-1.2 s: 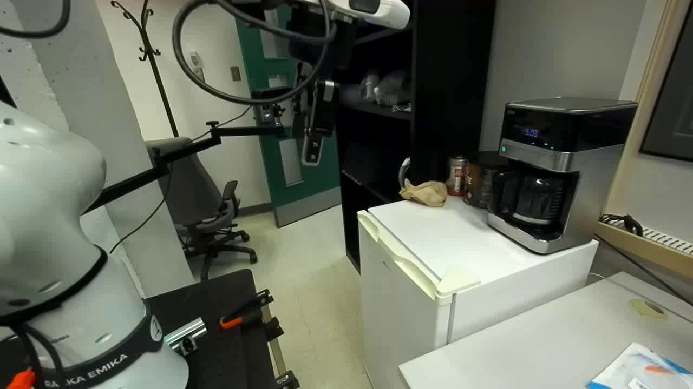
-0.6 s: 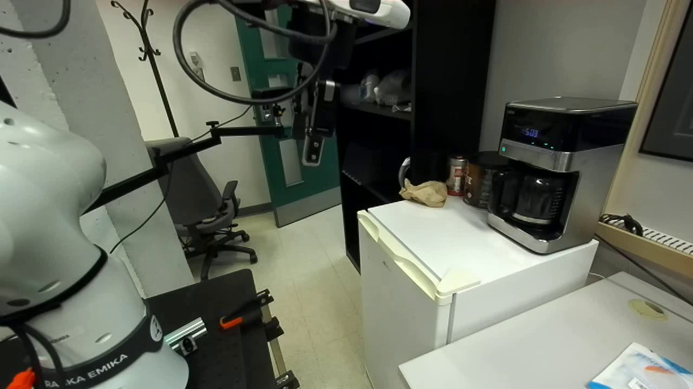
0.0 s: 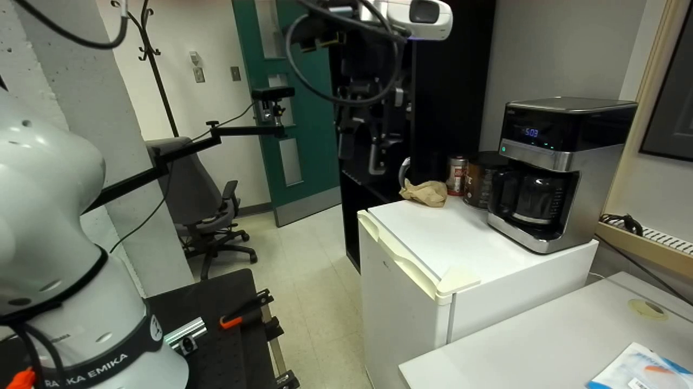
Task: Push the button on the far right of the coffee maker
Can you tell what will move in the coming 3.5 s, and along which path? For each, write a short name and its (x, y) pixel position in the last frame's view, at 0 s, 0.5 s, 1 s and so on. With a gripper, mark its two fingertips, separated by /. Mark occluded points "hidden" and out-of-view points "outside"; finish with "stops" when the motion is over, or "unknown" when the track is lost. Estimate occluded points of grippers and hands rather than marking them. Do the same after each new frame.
gripper: (375, 175)/(347, 161) (456, 181)/(435, 181) (497, 165)/(496, 165) (524, 155)/(524, 155) (532, 155)/(531, 155) (535, 155)/(534, 155) (542, 155)/(542, 155) (542, 156)/(542, 157)

